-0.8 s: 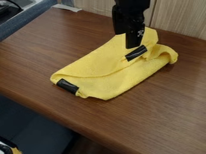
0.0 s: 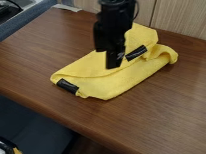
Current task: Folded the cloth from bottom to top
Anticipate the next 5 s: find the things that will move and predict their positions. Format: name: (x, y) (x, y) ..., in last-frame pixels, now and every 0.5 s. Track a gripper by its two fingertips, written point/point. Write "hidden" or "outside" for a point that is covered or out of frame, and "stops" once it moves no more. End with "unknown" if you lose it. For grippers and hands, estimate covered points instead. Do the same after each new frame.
yellow cloth with black tape: (117, 64) (117, 64) (117, 64) (116, 63) (108, 62) (121, 54) (130, 50) (134, 51) (138, 53) (138, 53) (136, 53)
black robot gripper: (113, 68)/(117, 54) (92, 86)/(97, 70) (77, 99)/(81, 84) (75, 92)/(77, 86) (66, 86)/(68, 82) (96, 53)/(98, 49) (119, 36)/(121, 33) (132, 45)/(134, 41) (145, 53)/(147, 49) (148, 50)/(150, 44) (143, 39)/(145, 30)

